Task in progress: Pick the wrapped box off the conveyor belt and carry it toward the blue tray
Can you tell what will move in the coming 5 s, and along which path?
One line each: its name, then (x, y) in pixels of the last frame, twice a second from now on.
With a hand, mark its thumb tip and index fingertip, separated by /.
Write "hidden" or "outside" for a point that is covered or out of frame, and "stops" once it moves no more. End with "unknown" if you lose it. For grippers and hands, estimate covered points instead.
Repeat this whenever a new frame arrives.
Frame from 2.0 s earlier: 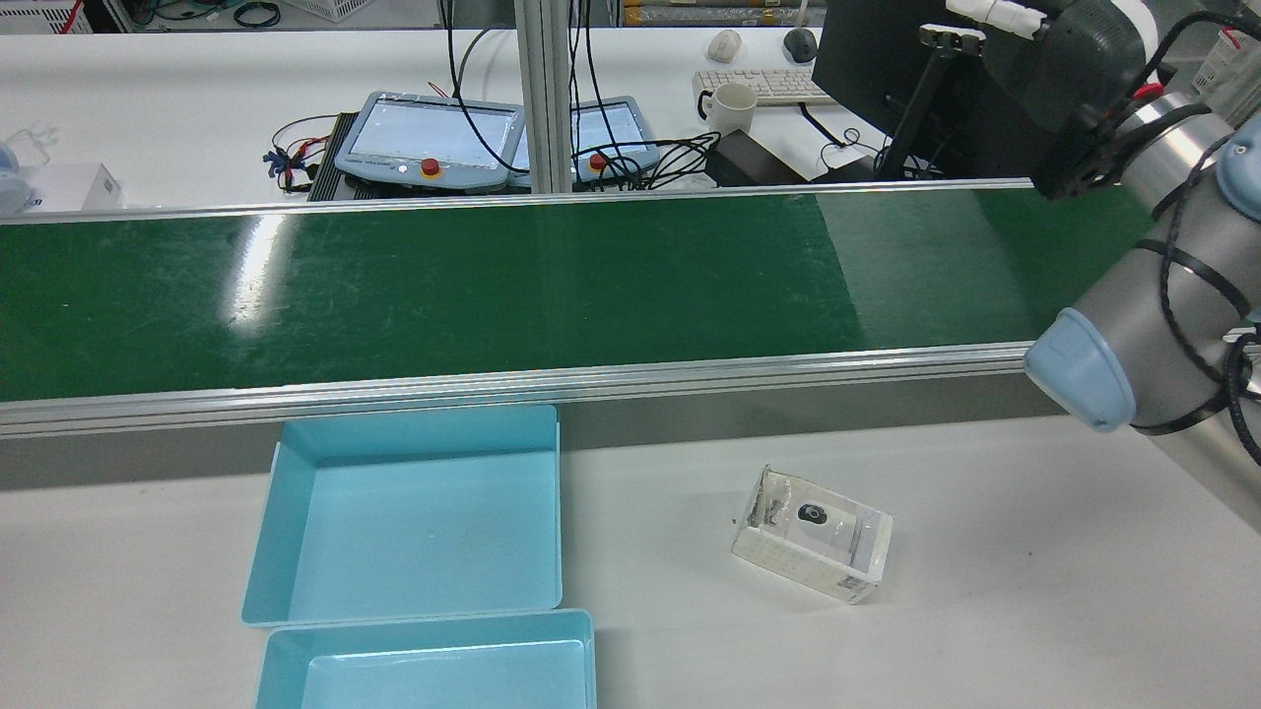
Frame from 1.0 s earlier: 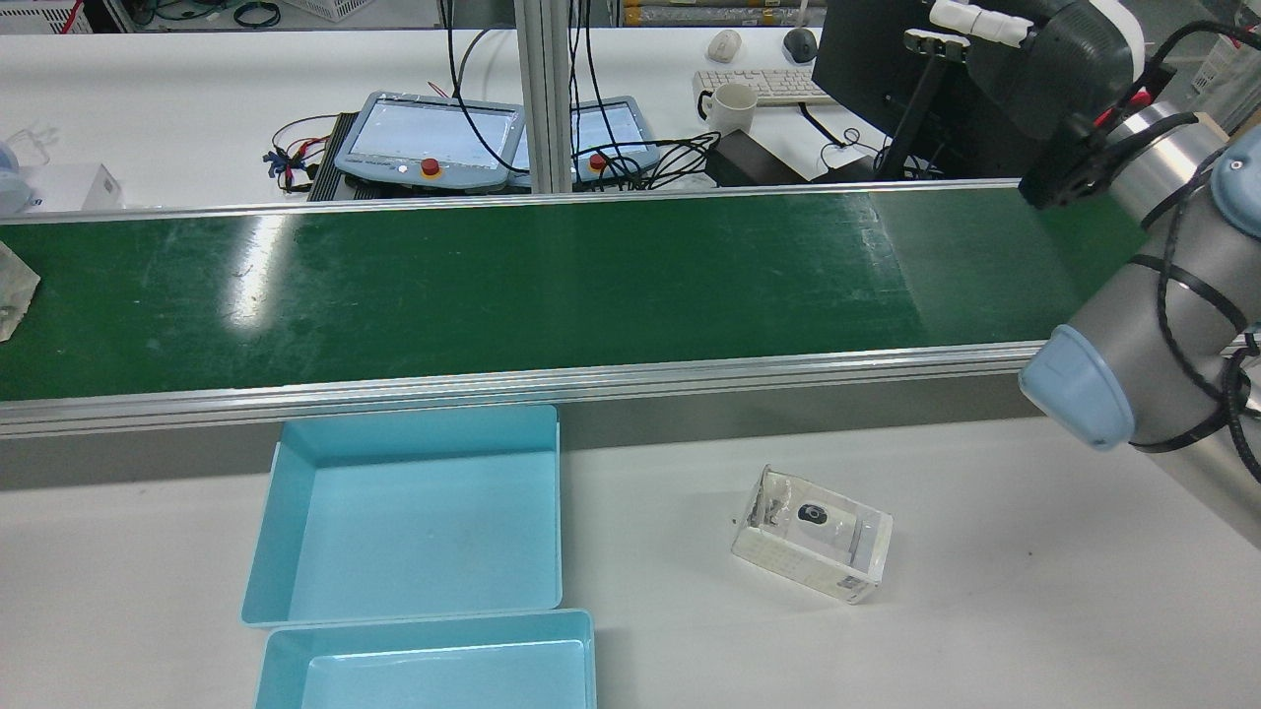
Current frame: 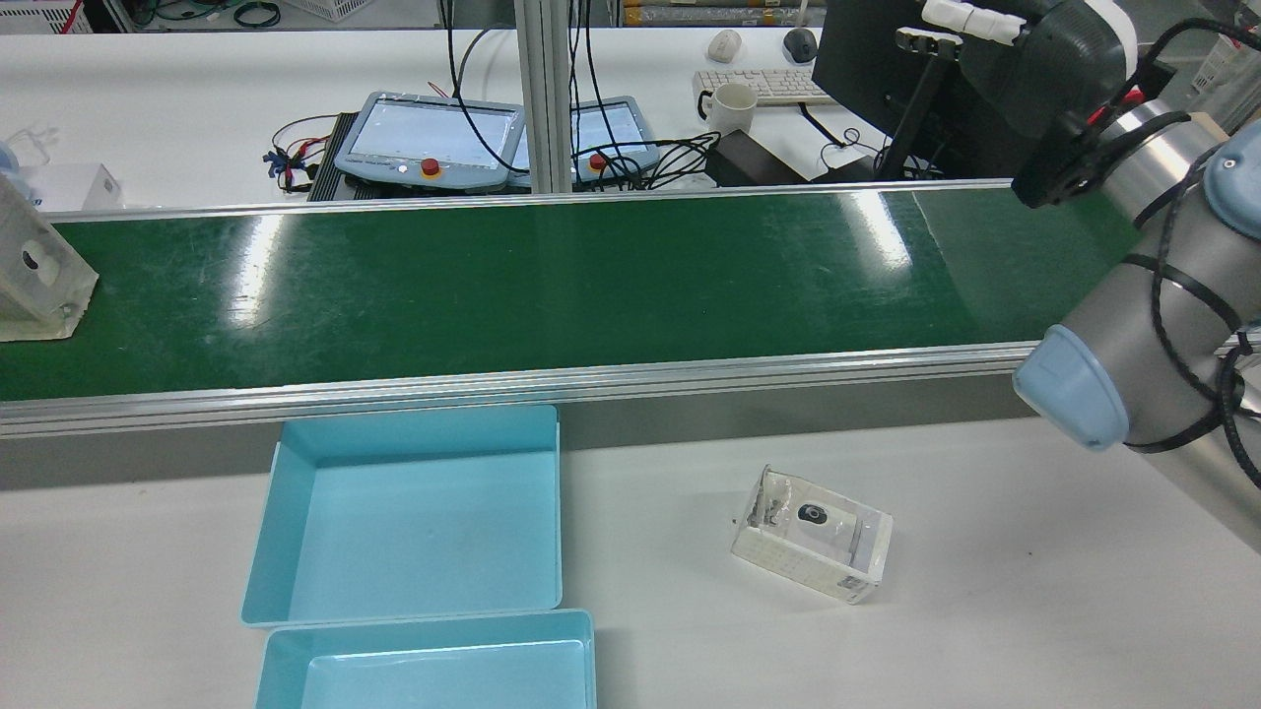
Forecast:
plastic-wrapped white box: (35, 266) (55, 253) (72, 247) (99, 244) (127, 242) (166, 241) (218, 238) (234, 238) (268, 236) (314, 235) (370, 233)
black and white robot hand: (924, 10)/(932, 0) (948, 13)/(956, 0) (958, 7)/(965, 0) (954, 4)/(961, 0) (933, 22)/(933, 0) (905, 57)/(880, 0) (823, 82)/(789, 2) (788, 101)/(775, 0) (735, 156)/(732, 35) (707, 156)/(702, 28) (636, 184)/(637, 50)

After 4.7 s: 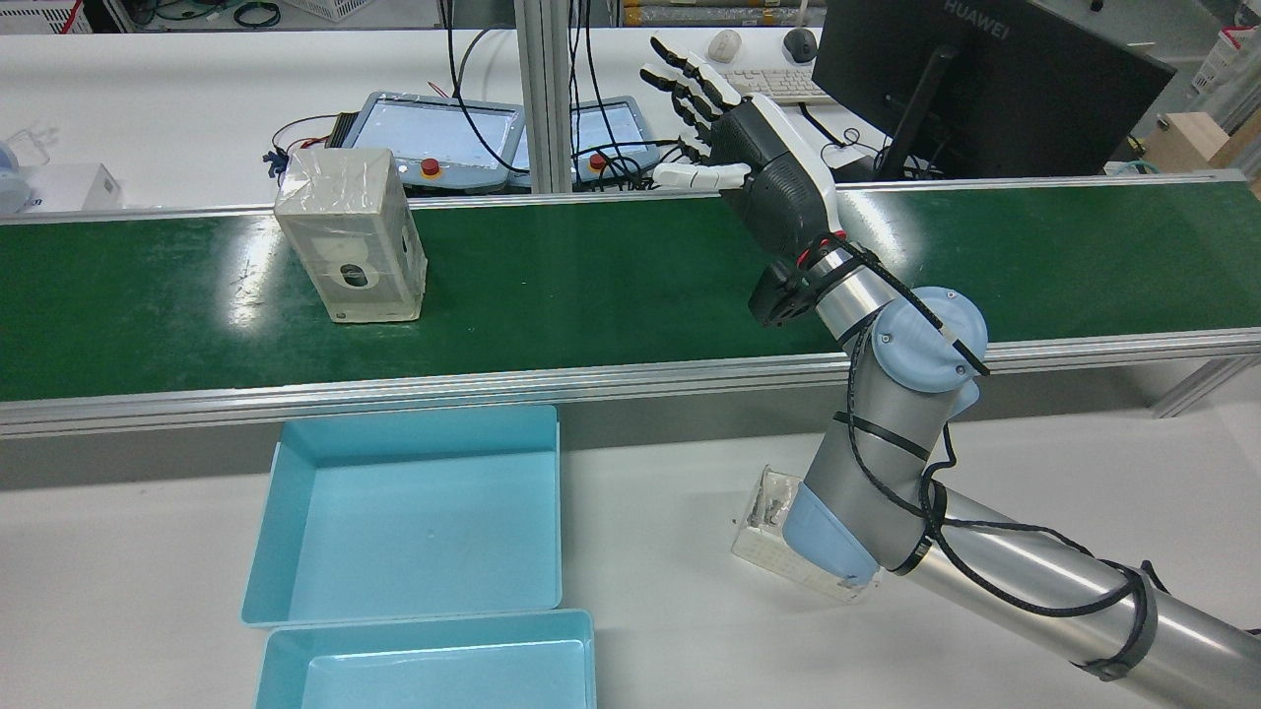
plastic-wrapped white box: (351, 234) (388, 232) (423, 230) (453, 228) (477, 228) (513, 226) (564, 225) (593, 223) (600, 224) (553, 215) (457, 240)
black and white robot hand: (652, 173)/(652, 39) (622, 194)/(623, 60) (599, 210)/(601, 78) (608, 209)/(612, 86) (605, 212)/(607, 91) (595, 218)/(595, 99) (585, 229)/(584, 111) (581, 236)/(580, 122) (589, 218)/(592, 133) (555, 179)/(557, 103) (463, 198)/(472, 108)

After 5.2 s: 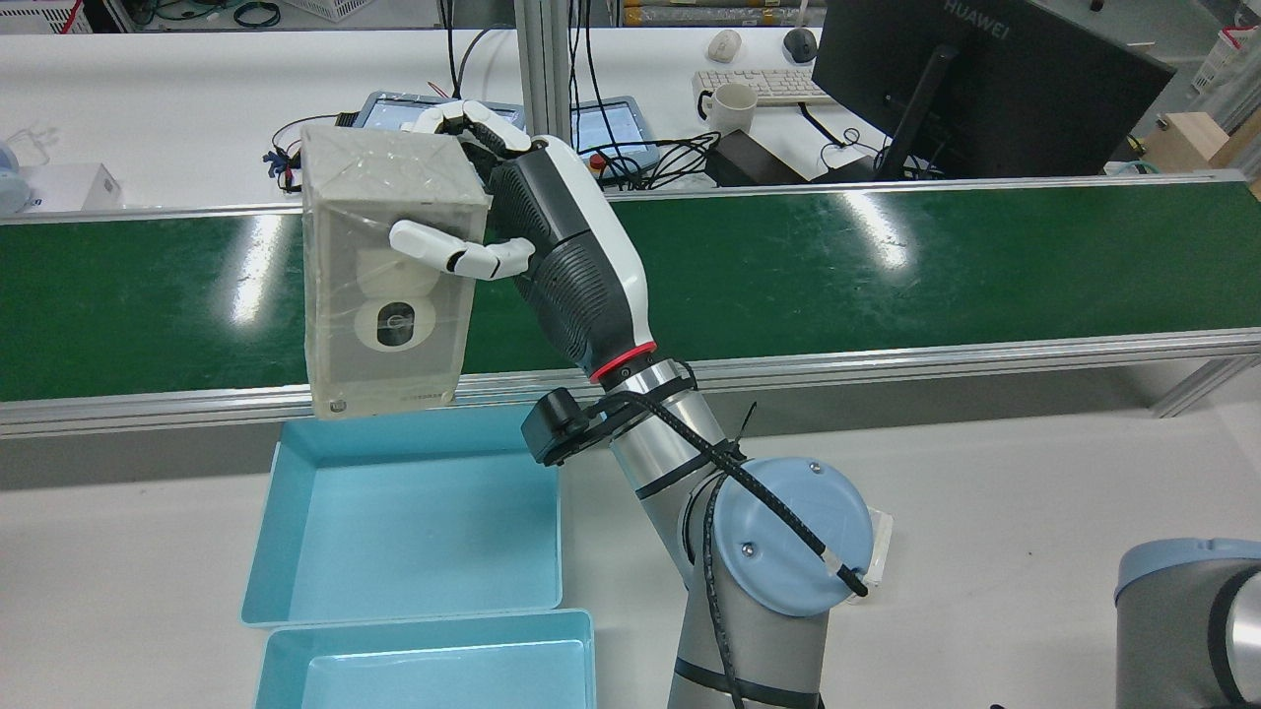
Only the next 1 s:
plastic-wrapped white box: (390, 268) (341, 342) (486, 500)
black and white robot hand: (392, 234)/(410, 128) (343, 340)/(332, 181) (339, 364)/(333, 162)

